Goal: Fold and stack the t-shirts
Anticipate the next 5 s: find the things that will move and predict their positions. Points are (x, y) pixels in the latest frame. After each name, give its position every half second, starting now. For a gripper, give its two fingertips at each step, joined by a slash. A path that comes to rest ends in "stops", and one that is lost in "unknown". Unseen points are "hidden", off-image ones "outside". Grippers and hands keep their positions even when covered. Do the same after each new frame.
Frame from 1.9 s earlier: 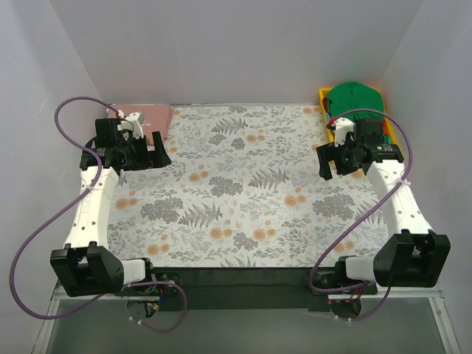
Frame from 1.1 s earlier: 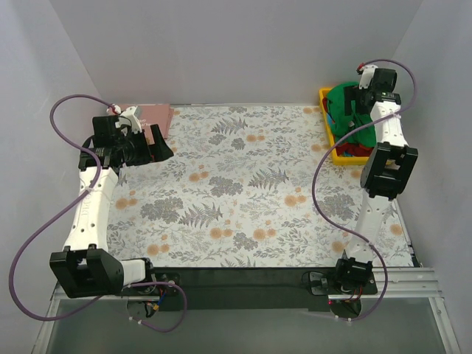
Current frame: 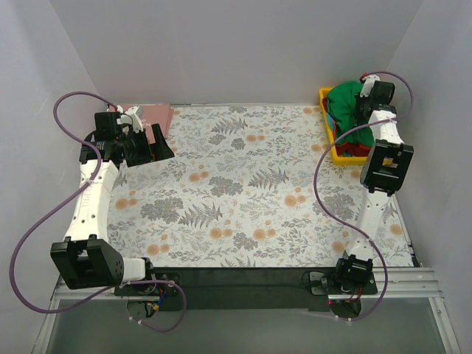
green t-shirt: (355, 112) (364, 104) (347, 96) (287, 147) (251, 198) (251, 203) (248, 204) (232, 195) stops
robot's left gripper: (151, 159)/(174, 154) (150, 158)/(173, 152) (150, 155)/(173, 150) (148, 154)/(172, 148) (162, 169)/(183, 171) (190, 207)/(204, 213) (204, 213)/(215, 225) (178, 181)/(188, 189) (256, 194)/(265, 214) (266, 211)/(276, 229) (270, 226)/(270, 228)
robot's right gripper: (358, 115)/(358, 115) (380, 73)/(380, 73) (367, 42)/(367, 42) (306, 66)/(306, 66) (280, 174)/(293, 164) (286, 200)/(294, 195) (293, 205)/(294, 204) (283, 199)/(288, 196) (306, 175)/(312, 176) (313, 173)/(318, 174) (313, 173)/(318, 175)

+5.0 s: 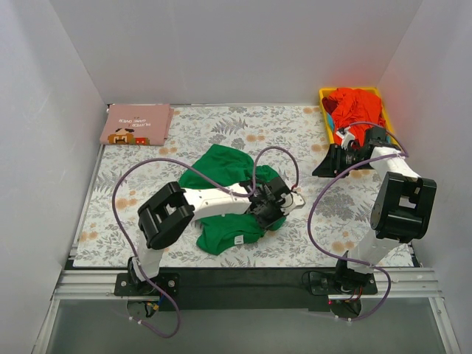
green t-shirt: (230, 198) (216, 184) (202, 198) (204, 198) (215, 202) stops
robot's left gripper: (268, 227)/(269, 228) (173, 167)/(174, 168) (144, 199)/(145, 199) (145, 196)/(146, 196) (154, 198)/(155, 198) (160, 169)/(166, 173) (220, 204)/(217, 214) (226, 209)/(223, 216) (228, 205)/(224, 214) (225, 208)/(224, 211) (220, 195)/(220, 196)
robot's right gripper: (313, 173)/(318, 175) (295, 170)/(304, 168) (260, 177)/(269, 171) (275, 174)/(275, 174) (303, 177)/(303, 177) (298, 179)/(298, 179) (297, 180)/(297, 180) (296, 180)/(296, 180) (295, 180)/(295, 180) (295, 180)/(295, 180) (299, 179)/(307, 178)

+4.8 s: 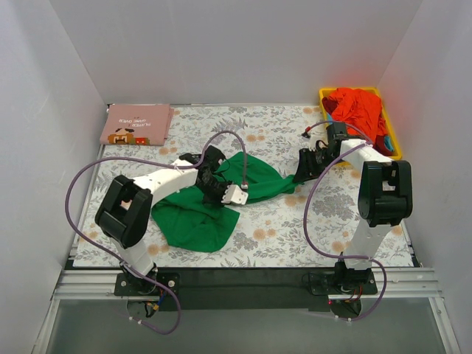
green t-shirt: (215, 203) (215, 202) (215, 202) (216, 199) (217, 187) (222, 156) (244, 127) (260, 165) (259, 203) (243, 208) (241, 205)
robot's left gripper: (223, 206)/(223, 207) (214, 186)/(214, 187) (214, 182)/(214, 184) (211, 179)/(211, 180) (173, 136)/(174, 136) (128, 102)/(129, 102) (94, 66)/(96, 67) (37, 99)/(42, 100) (112, 108)/(114, 108) (143, 141)/(144, 141) (149, 129)/(150, 129)
robot's right gripper: (294, 181)/(300, 181) (310, 178)/(314, 175) (303, 189)/(306, 180) (301, 181)/(301, 181) (314, 142)/(314, 142) (335, 111)/(335, 111) (388, 63)/(388, 63) outside (371, 84)/(371, 84) (314, 130)/(314, 130) (305, 127)/(305, 127)

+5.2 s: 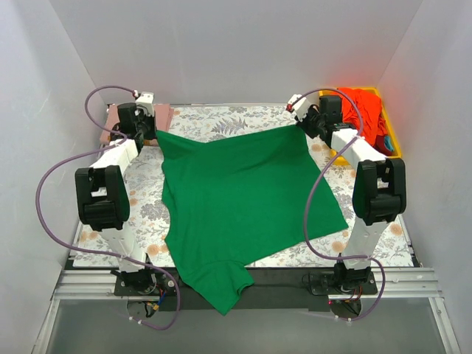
green t-shirt: (240, 204) (242, 206) (242, 207) (243, 209) (244, 217) (244, 219) (244, 219) (243, 220) (235, 214) (227, 212) (226, 212)
robot's left gripper: (154, 128)/(156, 128) (180, 143)/(181, 143) (176, 152)/(177, 152) (173, 164)/(174, 165) (184, 202)/(186, 203) (169, 194)/(175, 196) (155, 197)/(160, 197) (158, 196)/(161, 196) (148, 182)/(149, 182) (143, 169)/(151, 169) (162, 205)/(168, 205)
robot's right gripper: (305, 126)/(305, 126) (305, 127)/(305, 127) (306, 128)/(306, 128) (308, 130)/(308, 130) (311, 144)/(311, 144) (312, 158)/(316, 144) (302, 151)/(305, 146) (300, 166)/(303, 162) (297, 169)/(301, 164) (290, 162)/(294, 156) (217, 154)/(219, 148)

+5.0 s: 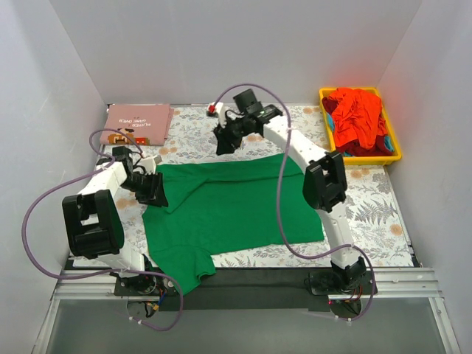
robot's left gripper: (162, 205)/(168, 205) (164, 207)/(170, 206) (164, 209)/(171, 208) (167, 209)/(169, 209) (165, 206)/(166, 206) (165, 207)/(166, 207) (166, 210)/(167, 210) (166, 213)/(167, 213) (163, 206)/(171, 207) (146, 168)/(154, 166) (151, 175)/(154, 174)
robot's right gripper: (217, 154)/(219, 148) (194, 169)/(198, 162) (186, 175)/(190, 169) (188, 178)/(188, 178) (189, 179)/(189, 179) (193, 180)/(193, 180) (196, 184)/(196, 184) (200, 188)/(200, 188) (203, 193)/(205, 186) (265, 149)/(269, 146) (281, 160)/(283, 159)

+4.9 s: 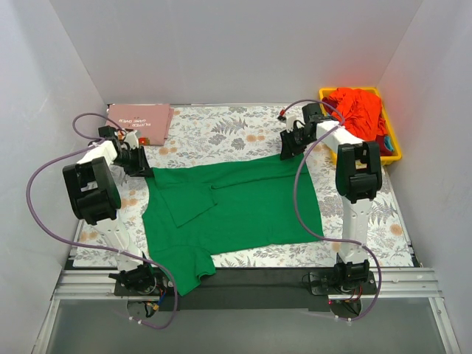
green t-shirt: (226, 213) (226, 213) (228, 211) (223, 205) (223, 205) (223, 204) (224, 193) (224, 188) stops
robot's left gripper: (150, 175)/(154, 174) (155, 174)/(157, 174) (150, 174)/(151, 174) (149, 169)/(150, 169) (150, 154)/(151, 153) (160, 173)/(161, 172) (159, 159)/(161, 158) (148, 153)/(157, 154) (164, 216)/(169, 222) (164, 216)/(169, 223) (165, 228)/(170, 235)
robot's right gripper: (281, 158)/(283, 157) (284, 160)/(285, 159) (289, 156)/(289, 156) (291, 150)/(295, 148) (290, 147)/(293, 147) (289, 153)/(291, 152) (286, 141)/(291, 139) (293, 140)/(304, 128) (303, 214)/(306, 205) (309, 216)/(311, 207) (311, 212)/(312, 209)

